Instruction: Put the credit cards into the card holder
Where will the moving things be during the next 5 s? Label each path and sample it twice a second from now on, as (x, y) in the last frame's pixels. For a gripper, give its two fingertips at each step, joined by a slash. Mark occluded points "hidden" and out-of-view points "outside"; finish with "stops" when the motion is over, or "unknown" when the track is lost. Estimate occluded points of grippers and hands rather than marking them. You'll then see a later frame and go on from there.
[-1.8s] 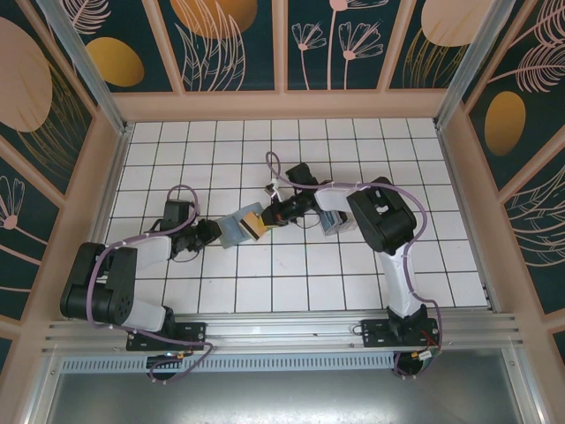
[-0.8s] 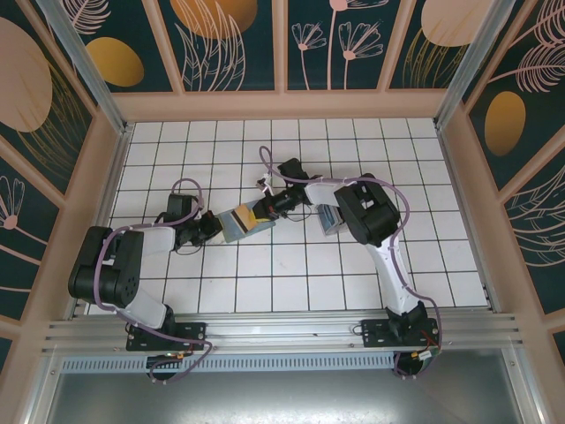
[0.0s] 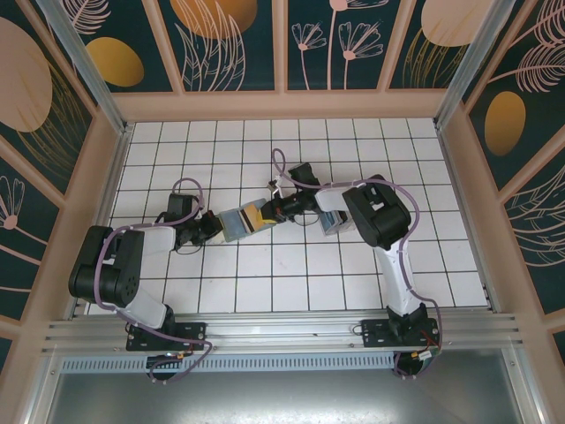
gold credit card with black stripe: (255, 216) (250, 219) (249, 218) (249, 216) (249, 216) (247, 217) (245, 218) stops
robot's right gripper: (258, 219)/(258, 219) (250, 222)/(251, 222) (250, 221)/(250, 221) (250, 218)/(250, 218) (253, 218)/(253, 218) (252, 218)/(252, 218) (245, 222)/(245, 223) (241, 221)/(247, 222) (245, 223)/(246, 223) (243, 225)/(246, 225) (247, 215)/(258, 214)

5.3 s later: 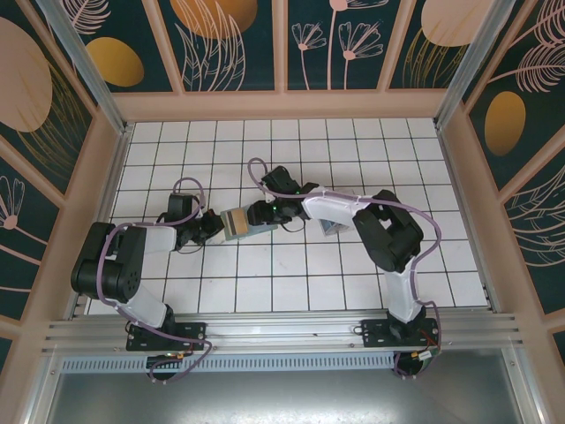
robot's right gripper: (252, 220)/(266, 218) (252, 224)/(266, 223) (235, 225)/(248, 224) (261, 208)/(273, 207) (260, 222)/(271, 222) (260, 221)/(268, 221) (257, 216)/(267, 215) (264, 216)/(277, 215) stops

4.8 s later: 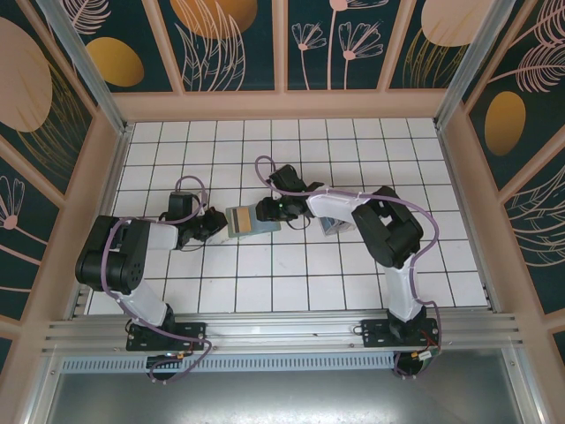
robot's left gripper: (227, 223)/(228, 222) (227, 222)/(228, 222) (227, 222)/(228, 222) (227, 222)/(228, 222) (228, 222)/(228, 222) (228, 222)/(229, 221) (228, 221)/(230, 220) (228, 221)/(231, 219) (223, 222)/(231, 217) (209, 226)/(221, 219) (208, 226)/(221, 219)
robot's right gripper: (260, 215)/(272, 214) (262, 215)/(273, 214) (262, 216)/(275, 215) (263, 219)/(272, 218) (260, 217)/(270, 216) (251, 216)/(263, 215) (242, 214)/(253, 213) (244, 218)/(250, 218) (285, 183)/(300, 183) (337, 200)/(358, 203) (332, 206)/(349, 209)

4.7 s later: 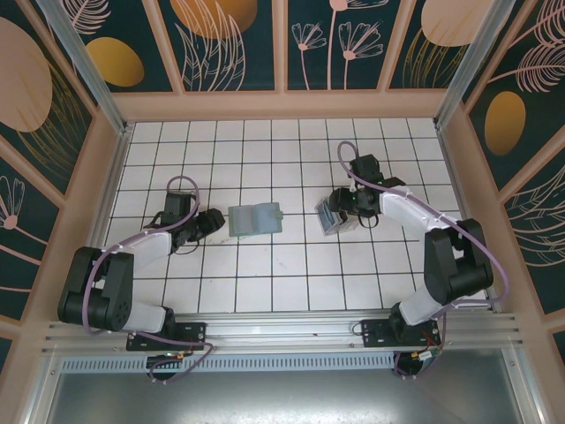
gold credit card with black stripe: (339, 211) (339, 209) (338, 207) (342, 201) (322, 199) (277, 210) (265, 216) (264, 218) (260, 219) (260, 217) (262, 214)
robot's left gripper: (209, 226)/(221, 219) (208, 226)/(221, 219) (209, 227)/(221, 220) (209, 228)/(222, 221) (212, 229)/(224, 222) (222, 230)/(232, 224) (224, 230)/(229, 228) stops
robot's right gripper: (334, 205)/(353, 208) (329, 205)/(343, 208) (333, 201)/(338, 202) (342, 202)/(343, 202) (333, 183)/(333, 183) (275, 207)/(275, 207) (270, 213)/(270, 213) (268, 211)/(268, 211) (264, 216)/(264, 216) stops

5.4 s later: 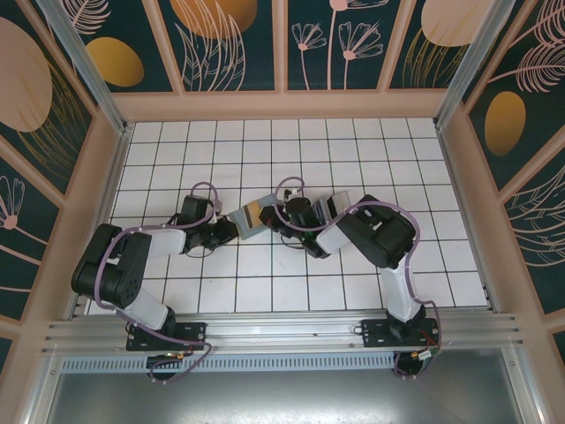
green card holder: (256, 216) (258, 219) (260, 220) (260, 220) (262, 225) (266, 227) (264, 228) (240, 234) stops
gold credit card with black stripe: (259, 214) (258, 218) (256, 221) (253, 223) (257, 227) (256, 229) (255, 229) (233, 237) hidden hidden hidden
robot's left gripper: (237, 234)/(239, 233) (236, 233)/(237, 233) (236, 233)/(237, 233) (236, 233)/(237, 233) (237, 233)/(237, 233) (234, 232)/(240, 229) (234, 232)/(242, 228) (230, 231)/(237, 227) (228, 224)/(241, 217) (238, 226)/(242, 224) (240, 227)/(240, 226)
robot's right gripper: (260, 212)/(261, 212) (264, 218)/(264, 218) (260, 219)/(260, 219) (257, 221)/(258, 222) (257, 225)/(262, 226) (269, 206)/(283, 205) (279, 216)/(292, 212) (263, 230)/(266, 230) (258, 233)/(258, 233) (257, 232)/(259, 232) (268, 224)/(272, 224)

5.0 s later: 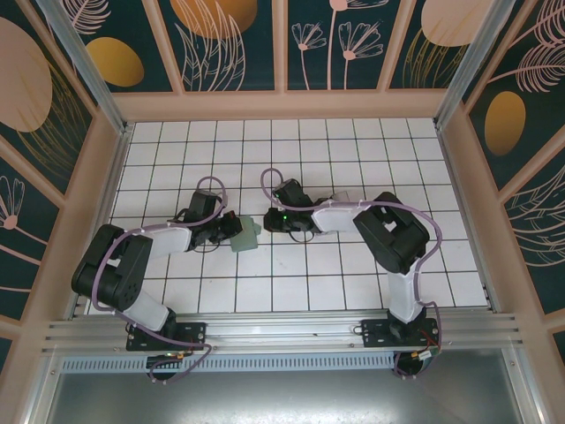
robot's left gripper: (240, 227)/(240, 226) (241, 227)/(241, 227) (244, 227)/(244, 227) (245, 227)/(246, 227) (245, 227)/(245, 227) (246, 227)/(246, 227) (239, 225)/(243, 223) (216, 233)/(226, 226) (216, 237)/(225, 231) (219, 235)/(225, 232) (225, 238)/(228, 236)
robot's right gripper: (268, 223)/(272, 224) (262, 224)/(272, 222) (264, 232)/(271, 222) (260, 233)/(264, 223) (267, 231)/(268, 227) (264, 222)/(270, 214) (247, 217)/(258, 216) (251, 222)/(264, 221) (255, 223)/(262, 223) (261, 222)/(264, 221) (261, 225)/(261, 225)

